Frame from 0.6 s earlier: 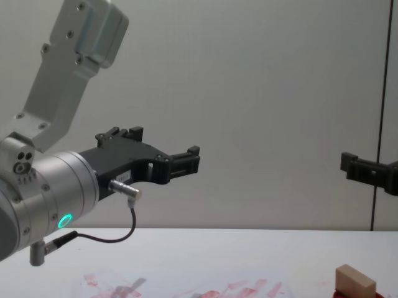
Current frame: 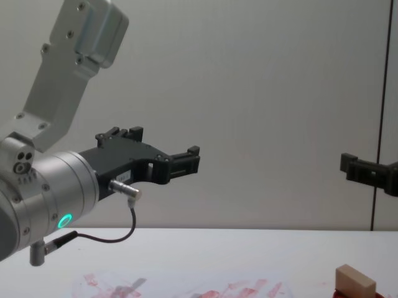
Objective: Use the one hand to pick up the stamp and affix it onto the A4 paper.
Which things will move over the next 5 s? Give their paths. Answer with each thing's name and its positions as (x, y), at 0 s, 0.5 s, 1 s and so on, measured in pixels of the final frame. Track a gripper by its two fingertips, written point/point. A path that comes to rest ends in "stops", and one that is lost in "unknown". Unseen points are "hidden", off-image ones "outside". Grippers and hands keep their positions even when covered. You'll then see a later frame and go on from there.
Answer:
wooden block stamp: (356, 283) (356, 283) (356, 283) (356, 283) (356, 283) (355, 281) (340, 267) (308, 255) (281, 271) (254, 287) (236, 297)
right gripper: (345, 161)/(397, 145) (343, 198)/(395, 180) (344, 235)/(392, 216) (346, 271)/(392, 250) (342, 280)/(379, 264) (347, 274)/(368, 266) (337, 255)/(350, 250) (306, 244)/(320, 238) (280, 265)/(293, 259) (253, 286)/(267, 279) (236, 297)/(250, 292)

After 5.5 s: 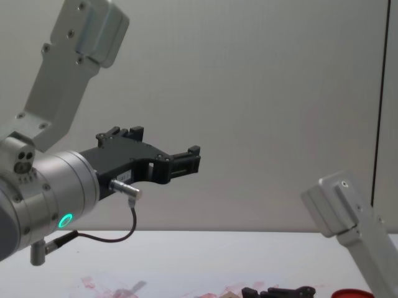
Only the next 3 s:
wooden block stamp: (231, 297) (248, 261) (283, 219) (320, 226) (340, 249) (348, 272) (351, 281)
right gripper: (232, 297)/(246, 294) (245, 253)/(259, 245) (280, 206)/(295, 201) (317, 213)/(331, 207) (336, 237)/(350, 232) (343, 260)/(357, 255) (345, 271)/(359, 265)

